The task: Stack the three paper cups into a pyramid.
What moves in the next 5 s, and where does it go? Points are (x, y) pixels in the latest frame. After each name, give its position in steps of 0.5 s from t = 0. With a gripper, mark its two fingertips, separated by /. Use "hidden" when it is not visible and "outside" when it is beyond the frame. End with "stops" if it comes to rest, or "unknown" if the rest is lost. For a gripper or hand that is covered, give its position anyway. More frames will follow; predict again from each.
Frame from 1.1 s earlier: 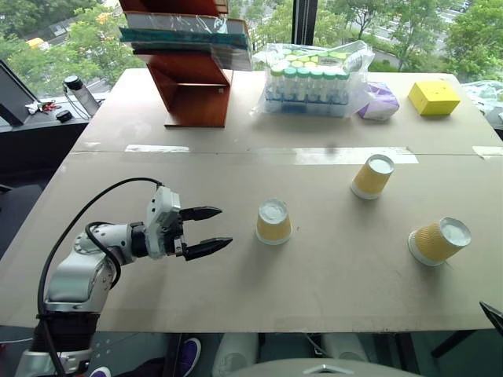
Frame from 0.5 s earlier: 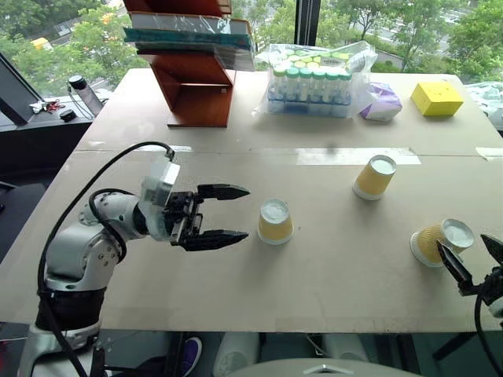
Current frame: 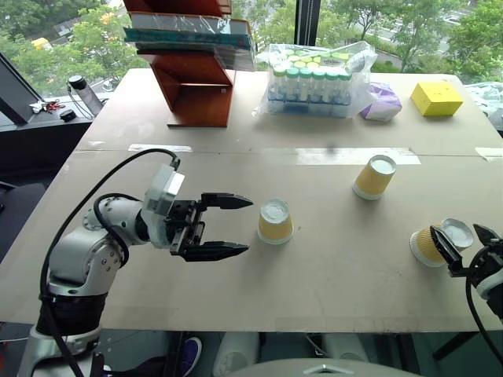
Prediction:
yellow paper cup: (440, 243) (412, 231) (361, 224) (327, 230) (320, 231) stops
yellow paper cup: (273, 222) (273, 222) (273, 222) (273, 222) (273, 222) (273, 222) (273, 222) (275, 225) (278, 229) (284, 228) (290, 227)
left gripper: (254, 203)/(250, 247) (245, 202)/(244, 243) (231, 205)/(232, 244) (223, 216)/(222, 254) (222, 220)/(220, 259) (232, 210)/(234, 248) (257, 201)/(261, 237) (271, 202)/(275, 235) (274, 208)/(278, 236) (281, 206)/(285, 234) (290, 205)/(293, 232)
right gripper: (430, 225)/(473, 224) (404, 220)/(433, 212) (352, 219)/(376, 201) (318, 228)/(337, 206) (310, 230)/(327, 207) (314, 236)/(333, 203) (341, 257)/(364, 212) (358, 268)/(383, 221) (358, 270)/(383, 224) (359, 269)/(386, 225) (360, 270)/(389, 226)

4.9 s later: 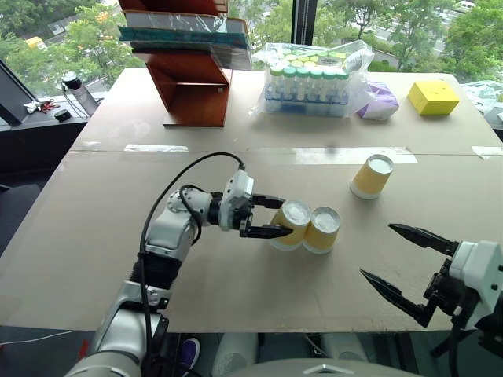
yellow paper cup: (290, 225) (289, 231) (287, 233) (283, 235) stops
yellow paper cup: (372, 177) (372, 177) (372, 177) (372, 177) (372, 177) (372, 177) (358, 173) (328, 175) (316, 201) (310, 212) (310, 212)
left gripper: (290, 203)/(293, 231) (290, 209)/(292, 237) (288, 210)/(291, 242) (279, 212)/(281, 249) (257, 206)/(258, 242) (237, 187)/(238, 223) (228, 184)/(228, 218) (225, 192)/(225, 225) (224, 200)/(223, 233) (218, 199)/(214, 234) (207, 193)/(202, 227)
right gripper: (360, 269)/(388, 225) (362, 273)/(390, 229) (362, 273)/(390, 229) (369, 242)/(401, 206) (375, 190)/(409, 168) (362, 173)/(390, 159) (345, 169)/(368, 152) (313, 179)/(336, 146) (301, 210)/(317, 171) (305, 221)/(316, 177) (356, 220)/(373, 175)

